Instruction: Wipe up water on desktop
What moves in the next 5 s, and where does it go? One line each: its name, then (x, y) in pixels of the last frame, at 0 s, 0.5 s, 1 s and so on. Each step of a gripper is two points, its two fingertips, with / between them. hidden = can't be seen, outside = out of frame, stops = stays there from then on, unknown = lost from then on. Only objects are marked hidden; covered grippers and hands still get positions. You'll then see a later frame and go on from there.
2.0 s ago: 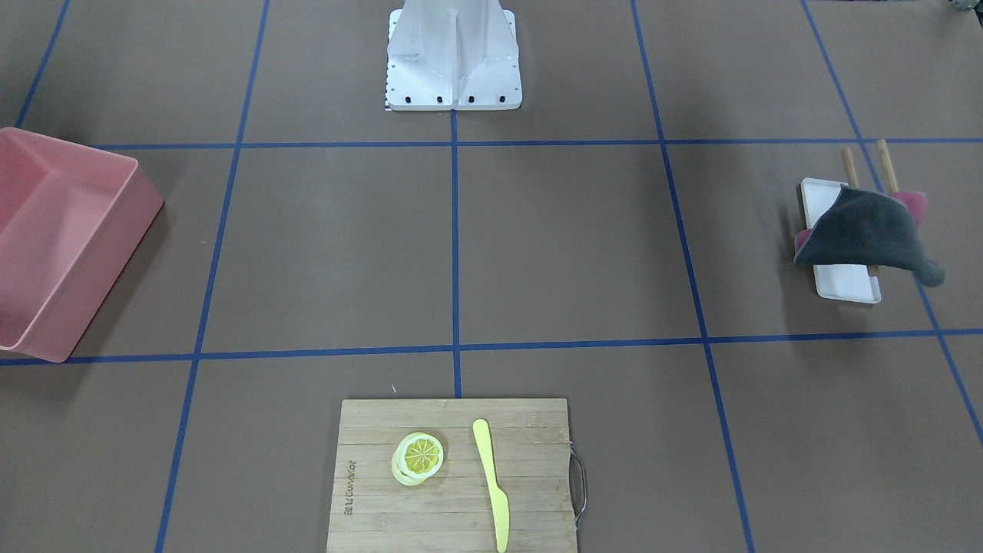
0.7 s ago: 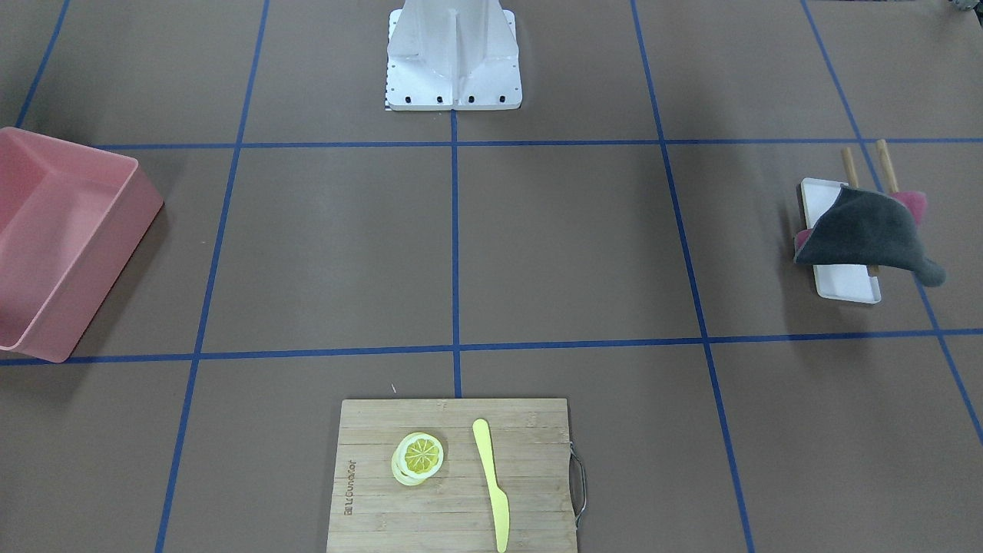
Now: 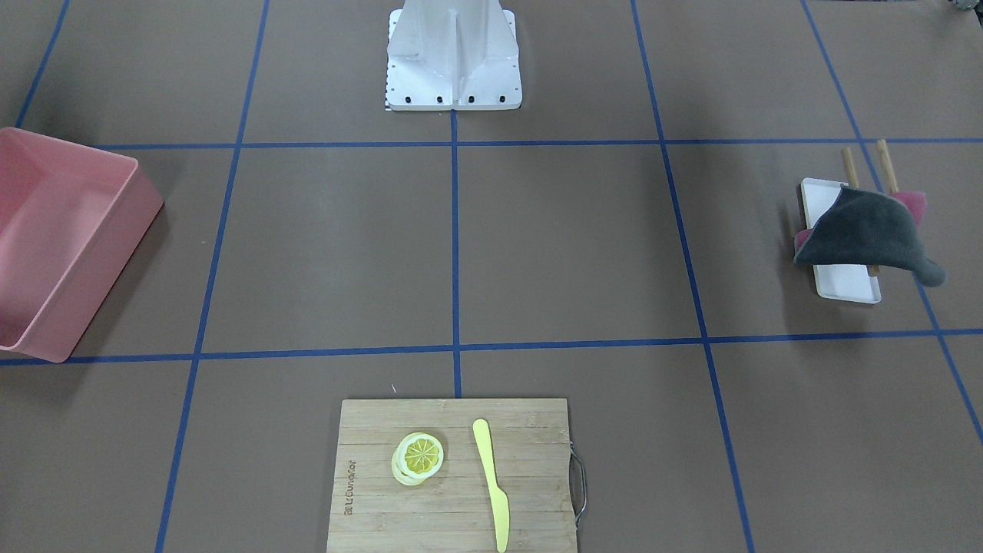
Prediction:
gray and pink cloth: (866, 233) (866, 233) (866, 233) (866, 233) (866, 233) (866, 233) (866, 234) (867, 235) (868, 237) (869, 247) (869, 258)
robot's left gripper: outside outside outside (979, 249)/(929, 238) (952, 258)/(910, 249) (938, 261)/(906, 255) (931, 264)/(906, 258) (923, 263)/(911, 260) (918, 261)/(916, 260) (912, 254)/(910, 253) (903, 259)/(902, 259)

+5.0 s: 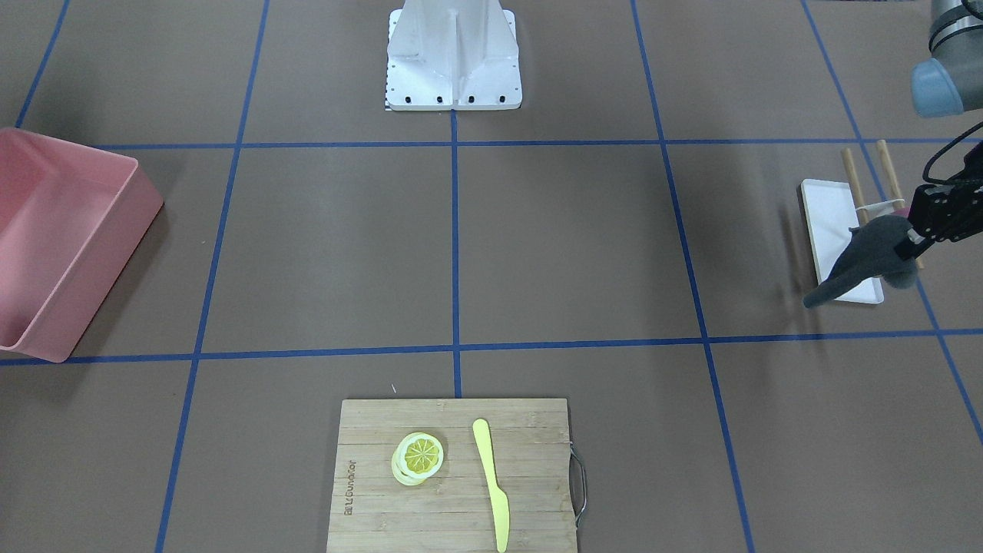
gray and pink cloth: (869, 258) (834, 259) (761, 250) (655, 247) (554, 243) (491, 230) (443, 213) (428, 189) (423, 184) stops
robot's left gripper: (903, 259)/(902, 259) (868, 261)/(867, 261) (782, 253)/(781, 253) (680, 247)/(680, 248) (582, 252)/(582, 254) (515, 241)/(515, 242) (470, 215)/(471, 217) (449, 181)/(449, 182) (445, 162)/(445, 164) stops
robot's right gripper: outside outside (150, 215)/(79, 250) (306, 221)/(238, 253) (375, 208)/(311, 237) (427, 194)/(365, 219) (439, 199)/(379, 221) (432, 208)/(390, 223) (424, 214)/(400, 223) (412, 219)/(409, 220) (406, 222)/(406, 222)

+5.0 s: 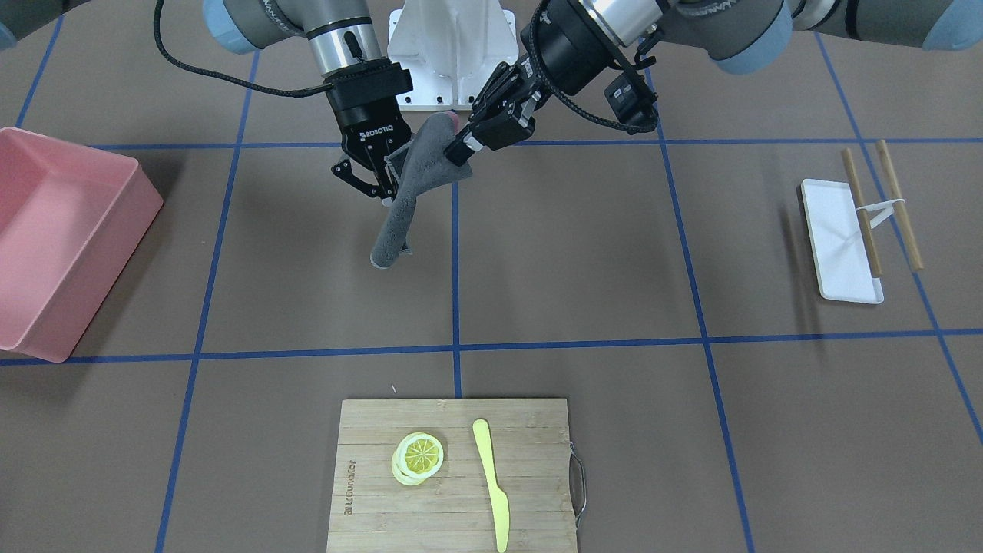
gray and pink cloth: (418, 178) (437, 227) (456, 276) (461, 303) (464, 323) stops
robot's left gripper: (449, 157)/(449, 158) (467, 172)/(467, 174) (512, 200)/(511, 207) (555, 198)/(552, 228) (582, 194)/(573, 226) (731, 203)/(717, 223) (951, 226)/(922, 225) outside outside stops
robot's right gripper: (406, 222)/(406, 222) (400, 224)/(400, 224) (395, 222)/(394, 222) (395, 221)/(395, 221) (393, 231)/(392, 231) (407, 234)/(368, 244) (419, 241)/(355, 254) (424, 276)/(363, 286) (435, 313)/(381, 317) (459, 298)/(413, 297) (456, 290)/(430, 289)

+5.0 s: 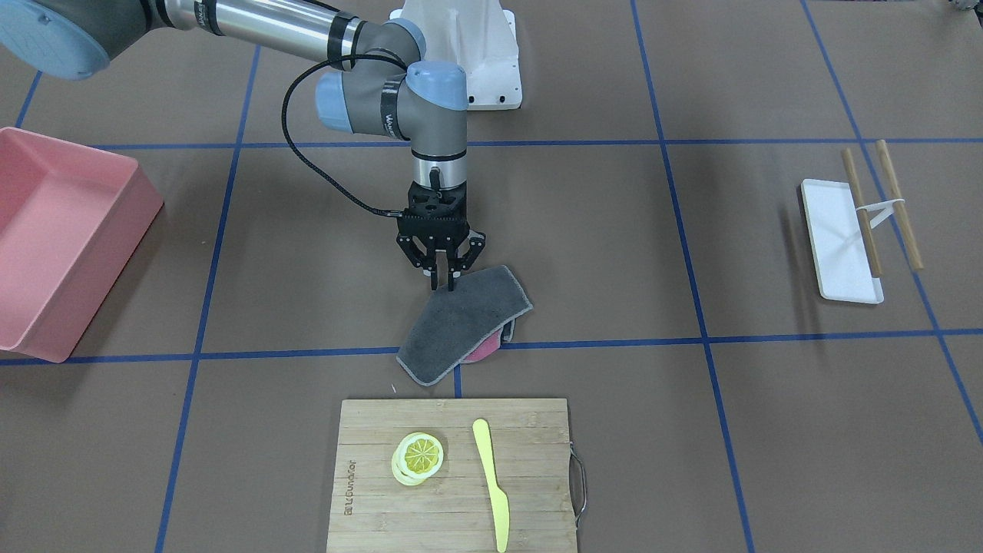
robot's right gripper: (456, 290)/(430, 289) (443, 299)/(440, 299) (456, 296)/(422, 294) (454, 294)/(423, 292) (442, 296)/(437, 295) (442, 297)/(442, 297) (440, 305)/(433, 305) (450, 313)/(408, 310) (462, 307)/(416, 304) (461, 303)/(422, 301) (447, 304)/(446, 304)

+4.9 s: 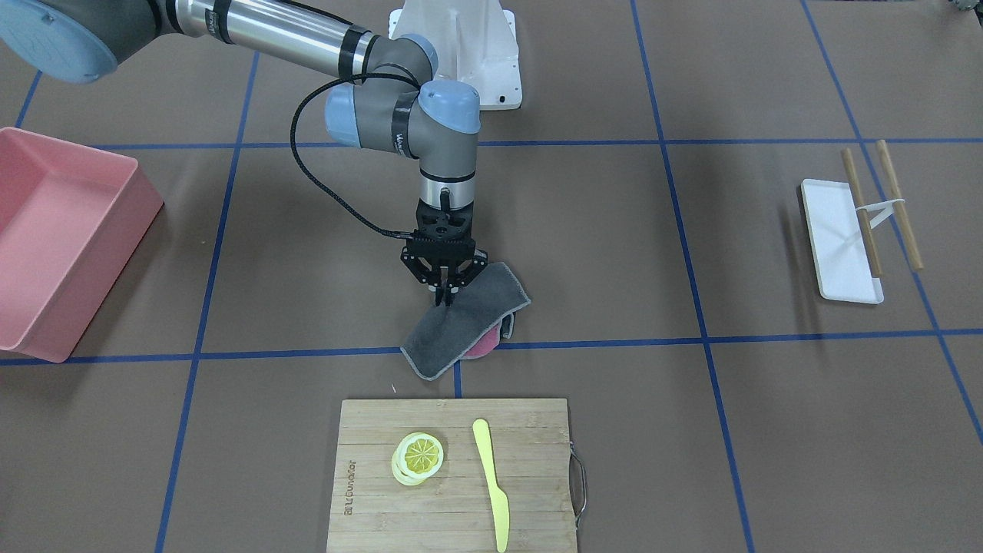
gray and pink cloth: (467, 320) (445, 295) (423, 271) (376, 274) (304, 301) (251, 324) (312, 320) (373, 317) (399, 316) (339, 321) (280, 326)
robot's right gripper: (449, 305)/(438, 304) (453, 289)/(452, 289) (420, 247)/(419, 247) (338, 262)/(337, 262) (241, 310)/(239, 310) (223, 312)/(221, 312) (399, 286)/(398, 286) (478, 275)/(477, 275) (371, 301)/(370, 301) (228, 308)/(226, 308) (298, 303)/(297, 303)

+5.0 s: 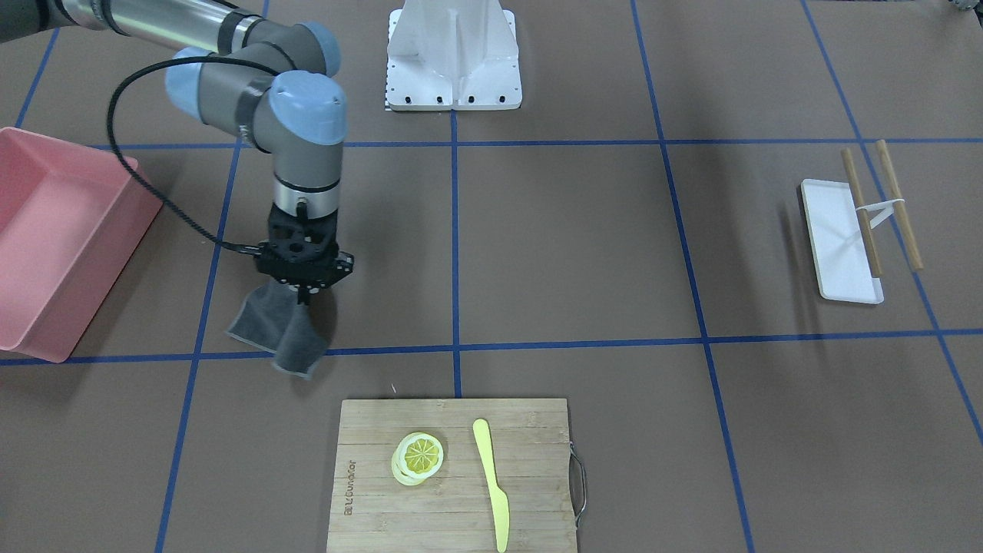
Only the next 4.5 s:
gray and pink cloth: (280, 326) (314, 324) (348, 321) (358, 312) (217, 262) (76, 211) (29, 217) (43, 245) stops
robot's right gripper: (298, 303)/(297, 303) (456, 283)/(455, 283) (463, 286)/(462, 285) (325, 297)/(324, 297) (201, 242)/(200, 242) (11, 179)/(9, 179) outside outside outside outside

